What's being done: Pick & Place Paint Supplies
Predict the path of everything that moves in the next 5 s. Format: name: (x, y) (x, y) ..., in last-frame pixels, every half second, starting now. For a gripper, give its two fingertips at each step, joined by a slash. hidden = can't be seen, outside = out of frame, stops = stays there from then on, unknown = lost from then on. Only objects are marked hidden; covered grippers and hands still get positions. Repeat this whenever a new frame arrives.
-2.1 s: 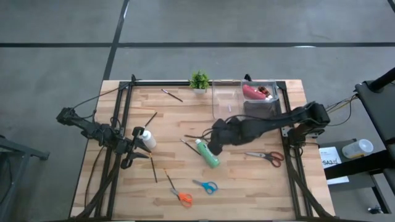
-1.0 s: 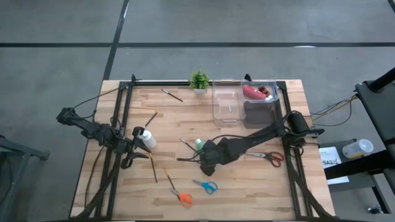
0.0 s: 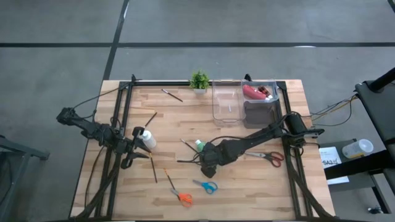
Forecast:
green paint bottle: (207, 154) (208, 154) (210, 150) (225, 128) (245, 106) hidden hidden hidden (258, 89) (257, 87) (257, 86)
robot's right gripper: (209, 164)/(215, 156) (210, 163)/(214, 157) (212, 160)/(216, 153) (231, 137)/(235, 130) (255, 111)/(259, 104) (267, 95)/(270, 87) (269, 91)/(271, 84) (267, 94)/(268, 87) (263, 94)/(264, 87) (261, 97)/(262, 89) (260, 95)/(262, 85)

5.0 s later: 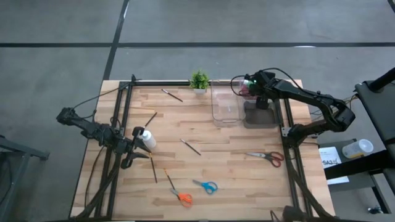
robot's right gripper: (260, 95)/(262, 85) (255, 84)/(261, 74) (242, 93)/(247, 84) (230, 109)/(234, 98) (209, 125)/(212, 112) (190, 131)/(193, 119) (184, 138)/(187, 126) (169, 146)/(173, 134) (159, 148)/(163, 137) (155, 146)/(157, 135) (151, 147)/(153, 135)

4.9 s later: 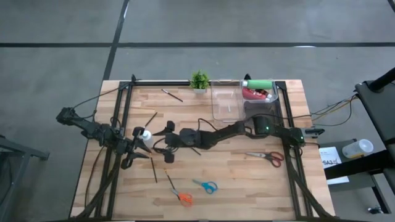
robot's left gripper: (151, 153)/(149, 158) (151, 153)/(149, 158) (151, 153)/(149, 158) (151, 153)/(149, 158) (152, 153)/(150, 158) (152, 153)/(150, 158) (152, 153)/(150, 158) (152, 153)/(150, 158) (152, 153)/(150, 158) (153, 139)/(151, 145) (152, 135)/(151, 141)
robot's right gripper: (152, 147)/(153, 135) (158, 148)/(159, 136) (187, 146)/(188, 134) (215, 140)/(216, 128) (225, 139)/(226, 127) (224, 139)/(225, 128) (222, 139)/(223, 127) (218, 137)/(219, 125) (212, 132)/(213, 119) (208, 122)/(210, 109) (211, 112)/(212, 98)

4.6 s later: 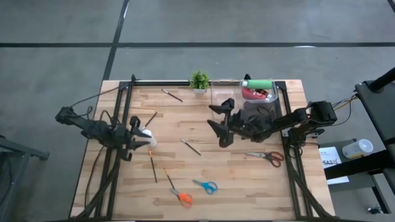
robot's left gripper: (151, 137)/(150, 142) (153, 136)/(152, 141) (153, 136)/(152, 142) (154, 137)/(152, 142) (149, 134)/(148, 139) (157, 138)/(158, 142) (155, 134)/(158, 137) (143, 134)/(150, 137) (138, 133)/(151, 137) (143, 135)/(155, 140) (146, 135)/(157, 139)
robot's right gripper: (209, 120)/(210, 106) (211, 110)/(211, 97) (189, 124)/(191, 111) stops

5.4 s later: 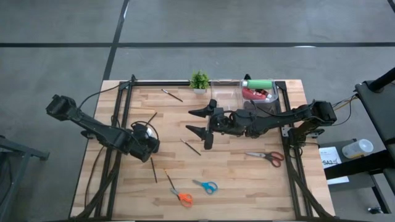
white paint bottle: (149, 136) (158, 133) (170, 130) hidden hidden hidden hidden hidden hidden (209, 137) (209, 137)
robot's left gripper: (148, 135)/(155, 138) (156, 133)/(163, 136) (174, 126)/(179, 131) (194, 131)/(198, 137) (202, 130)/(206, 137) (202, 134)/(206, 140) (202, 136)/(206, 142) (203, 136)/(208, 141) (203, 135)/(209, 143) (203, 134)/(210, 143) (198, 136)/(205, 146)

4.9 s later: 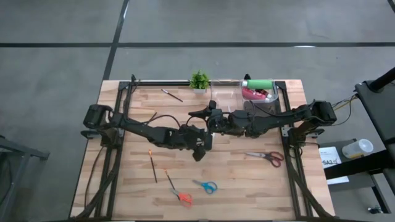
robot's left gripper: (200, 136)/(206, 146) (196, 134)/(201, 143) (183, 133)/(188, 141) (174, 130)/(177, 140) (170, 130)/(172, 140) (170, 130)/(172, 140) (170, 130)/(172, 140) (169, 132)/(171, 142) (164, 133)/(167, 143) stops
robot's right gripper: (187, 127)/(189, 114) (187, 127)/(189, 114) (187, 128)/(189, 115) (187, 128)/(189, 115) (187, 128)/(189, 115) (187, 128)/(189, 116) (187, 128)/(189, 115) (187, 128)/(189, 115) (187, 128)/(189, 115) (202, 123)/(205, 110) (227, 117)/(232, 105)

